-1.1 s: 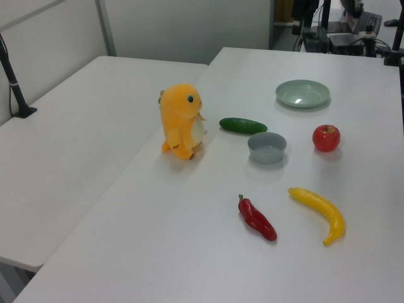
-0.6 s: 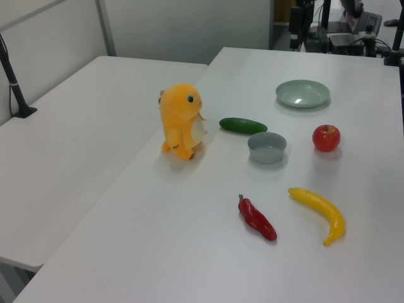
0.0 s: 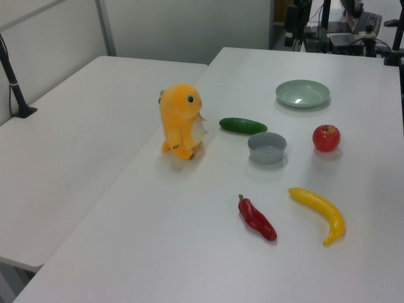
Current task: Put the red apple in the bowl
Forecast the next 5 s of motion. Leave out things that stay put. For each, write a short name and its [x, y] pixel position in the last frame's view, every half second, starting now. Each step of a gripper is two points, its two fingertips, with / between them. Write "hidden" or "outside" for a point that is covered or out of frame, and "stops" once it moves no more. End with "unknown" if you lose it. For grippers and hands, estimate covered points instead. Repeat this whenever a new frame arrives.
gripper: [298, 41]/[288, 47] [301, 39]/[289, 44] [305, 39]/[296, 45] [308, 45]/[300, 51] [325, 68]/[319, 79] [338, 97]/[336, 112] [332, 110]/[332, 126] [330, 119]/[331, 135] [329, 124]/[330, 140] [326, 131]/[328, 145] [325, 131]/[327, 144]

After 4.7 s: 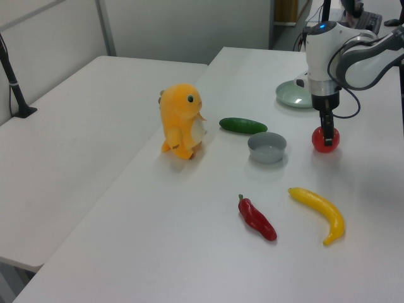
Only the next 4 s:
red apple: [326, 140] [320, 134] [304, 120] [286, 117] [272, 126] [267, 142] [266, 144] stops
gripper: [326, 131]/[328, 145] [320, 126]/[322, 139] [304, 111]/[303, 124] [288, 103]/[285, 117] [277, 122]/[274, 136] [272, 122]/[267, 139] [277, 114]/[270, 130] [309, 66]/[299, 82] [296, 58]/[285, 70]

